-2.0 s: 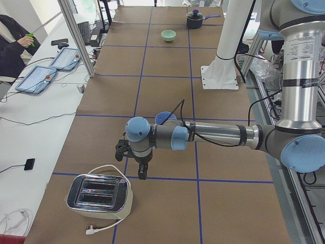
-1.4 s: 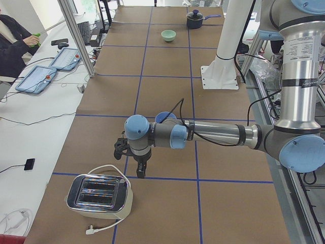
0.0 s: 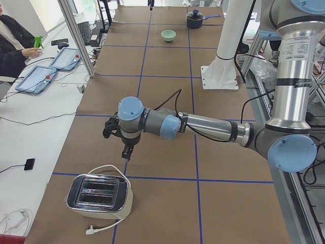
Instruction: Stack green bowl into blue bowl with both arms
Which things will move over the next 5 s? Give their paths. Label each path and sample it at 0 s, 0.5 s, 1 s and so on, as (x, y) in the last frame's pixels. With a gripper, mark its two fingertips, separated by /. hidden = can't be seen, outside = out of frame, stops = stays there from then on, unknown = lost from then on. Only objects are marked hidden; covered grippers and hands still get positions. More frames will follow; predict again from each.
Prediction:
blue bowl: hidden hidden hidden hidden (166, 121) (164, 116) (154, 96) (154, 76) (158, 71) (160, 72) (161, 73)
robot's left gripper: (127, 158)/(134, 142) (131, 148)/(137, 133) (142, 139)/(145, 125) (152, 134)/(154, 122) (158, 130)/(159, 123) (158, 118)/(158, 118) (151, 97)/(151, 97) (153, 81)/(153, 81) (158, 78)/(158, 77) stops
robot's right gripper: (151, 12)/(149, 8) (150, 13)/(148, 9) (150, 16)/(149, 12) (151, 18)/(150, 12) (152, 18)/(151, 13) stops

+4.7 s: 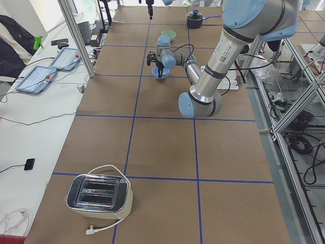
green bowl: (169, 36) (169, 36) (169, 36) (169, 36) (169, 36) (169, 36) (169, 36) (169, 36) (169, 36) (166, 37) (161, 39)
robot's left gripper: (160, 78)/(160, 78) (159, 80)/(159, 77) (156, 80)/(157, 71) (147, 91)/(150, 81) (130, 128)/(136, 117) (124, 175)/(132, 158) (130, 187)/(137, 168) stops
robot's right gripper: (152, 20)/(150, 15) (151, 20)/(150, 15) (151, 20)/(150, 15) (151, 20)/(150, 15) (154, 19)/(152, 14) (160, 21)/(157, 17) (166, 29)/(163, 25) (168, 32)/(165, 29) (167, 32)/(167, 32) (166, 33)/(166, 33) (158, 35)/(158, 35)

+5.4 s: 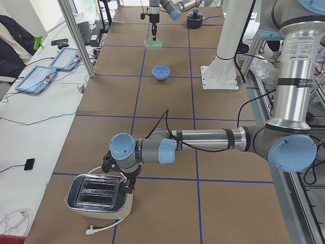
green bowl: (153, 45) (154, 60) (157, 66) (159, 69) (161, 71) stops
robot's left gripper: (133, 189)/(139, 170) (133, 189)/(139, 170) (133, 189)/(139, 170) (133, 189)/(139, 170) (133, 189)/(139, 170) (133, 189)/(139, 170) (133, 189)/(139, 170) (133, 186)/(137, 167) (137, 181)/(139, 161) (135, 181)/(138, 161) (135, 186)/(140, 166)
robot's right gripper: (155, 43)/(155, 43) (157, 58)/(157, 58) (160, 63)/(160, 63) (162, 65)/(162, 64) (163, 66)/(163, 65) (163, 66)/(163, 66) (155, 61)/(156, 58) (141, 39)/(142, 34) (139, 18)/(139, 14) (150, 8)/(149, 4) (161, 4)/outside

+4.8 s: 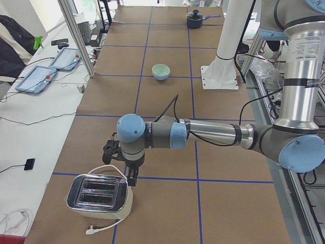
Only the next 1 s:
robot's left gripper: (134, 182)/(137, 162) (138, 189)/(143, 169) (141, 190)/(145, 170)

